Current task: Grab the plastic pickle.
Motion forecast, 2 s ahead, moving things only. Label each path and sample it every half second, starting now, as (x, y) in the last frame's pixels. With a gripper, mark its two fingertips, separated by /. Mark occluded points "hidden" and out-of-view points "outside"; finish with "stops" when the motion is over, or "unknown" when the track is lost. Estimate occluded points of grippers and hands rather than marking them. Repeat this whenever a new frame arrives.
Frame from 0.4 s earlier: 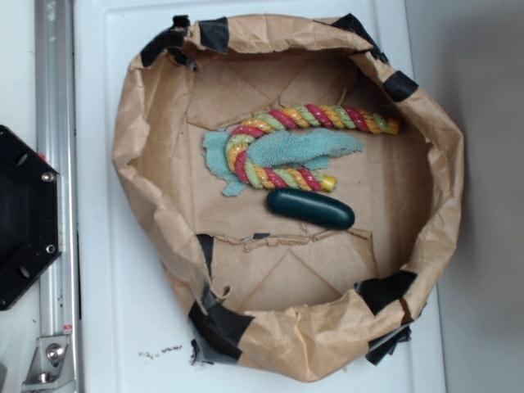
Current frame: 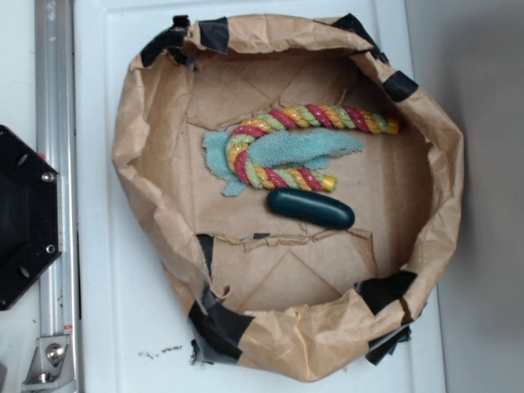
black robot gripper: outside (255, 124)/(244, 205) (329, 135)/(316, 209) (315, 158)/(297, 218) (316, 161)/(306, 201)

